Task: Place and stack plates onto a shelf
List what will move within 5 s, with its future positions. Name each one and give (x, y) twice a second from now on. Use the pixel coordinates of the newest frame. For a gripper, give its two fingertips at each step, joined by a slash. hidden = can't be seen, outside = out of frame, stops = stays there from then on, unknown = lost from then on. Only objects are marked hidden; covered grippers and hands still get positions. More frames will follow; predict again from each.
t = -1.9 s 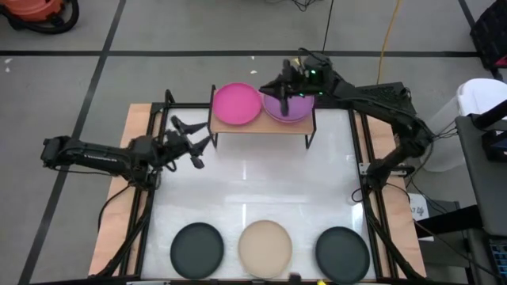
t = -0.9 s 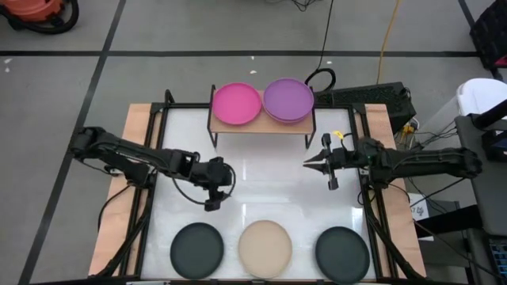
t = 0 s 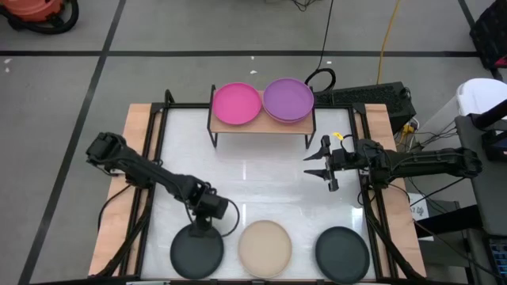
dark green plate: (197, 251) (197, 250) (213, 210) (228, 169) (238, 114) (238, 98) (234, 101) (237, 105) stops
robot's left gripper: (211, 217)/(208, 227) (209, 221)/(206, 228) (206, 204)/(206, 204) (219, 145)/(219, 145) (221, 85)/(221, 85) (217, 84)/(217, 84) (216, 84)/(217, 85) (216, 83)/(219, 86) (222, 86)/(224, 91) (225, 117)/(226, 123) (231, 129)/(232, 135)
robot's right gripper: (304, 170)/(303, 160) (304, 170)/(303, 160) (304, 170)/(303, 160) (303, 166)/(303, 157) (303, 166)/(303, 157) (303, 167)/(303, 157) (303, 167)/(302, 158) (303, 167)/(302, 158) (303, 169)/(302, 160) (305, 173)/(303, 163) (304, 184)/(302, 175)

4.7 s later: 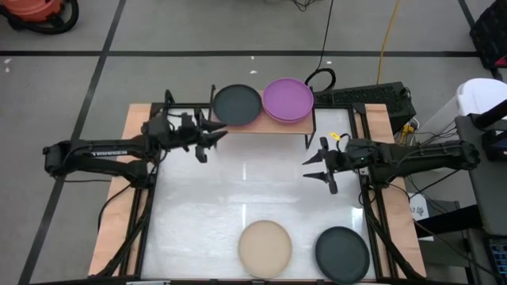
dark green plate: (342, 255) (342, 255) (342, 255) (342, 255) (342, 254) (314, 226) (289, 196) (267, 156) (247, 115) (242, 99) (240, 105)
robot's left gripper: (227, 125)/(227, 131) (234, 129)/(235, 136) (234, 129)/(235, 135) (234, 129)/(235, 135) (234, 129)/(235, 135) (234, 132)/(235, 138) (228, 128)/(229, 135) (217, 127)/(218, 134) (199, 121)/(202, 127) (193, 119)/(196, 125) (193, 119)/(196, 125)
robot's right gripper: (304, 175)/(302, 165) (311, 197)/(308, 189) (323, 222)/(320, 214) (327, 237)/(324, 228) (328, 232)/(327, 228) (310, 206)/(310, 206) (293, 172)/(293, 172) (281, 129)/(281, 129) (265, 93)/(265, 93) (259, 83)/(259, 83) (257, 85)/(258, 84)

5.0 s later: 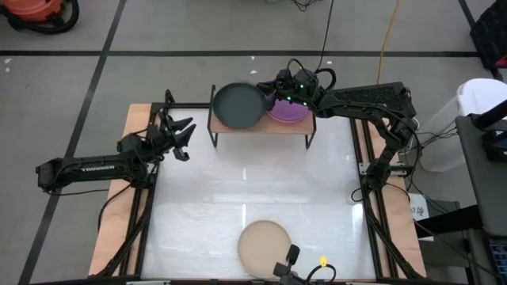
beige plate: (265, 249) (265, 249) (265, 249) (265, 249) (265, 249) (265, 249) (265, 249) (265, 249) (264, 250) (260, 249) (252, 219)
robot's left gripper: (193, 119)/(196, 125) (194, 120)/(196, 126) (215, 137)/(216, 144) (250, 164)/(250, 171) (251, 191)/(251, 196) (250, 211)/(250, 217) (252, 213)/(252, 219) (250, 220)/(250, 225) (249, 226)/(249, 231) (250, 224)/(250, 229) (250, 211)/(250, 211)
robot's right gripper: (257, 85)/(258, 84) (256, 87)/(257, 85) (273, 127)/(272, 123) (306, 154)/(306, 150) (306, 163)/(306, 159) stops

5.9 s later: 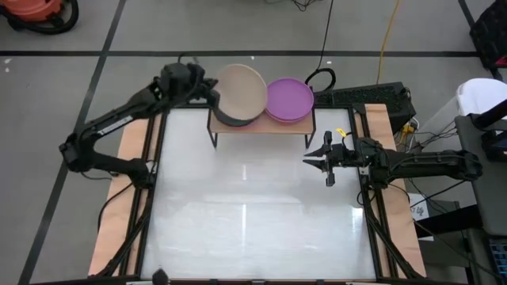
beige plate: (240, 92) (237, 100) (236, 101) stops
robot's left gripper: (217, 80)/(217, 80) (216, 89)/(216, 90) (214, 88)/(218, 90) (209, 82)/(212, 85) (186, 84)/(189, 89) (182, 115)/(183, 120) (185, 129)/(187, 133) (191, 133)/(193, 137) (194, 137)/(195, 141) stops
robot's right gripper: (303, 160)/(303, 156) (303, 160)/(303, 156) (303, 160)/(303, 156) (303, 160)/(303, 157) (305, 161)/(305, 157) (320, 157)/(320, 153) (331, 158)/(331, 154) (321, 164)/(321, 160) (318, 161)/(318, 157) stops

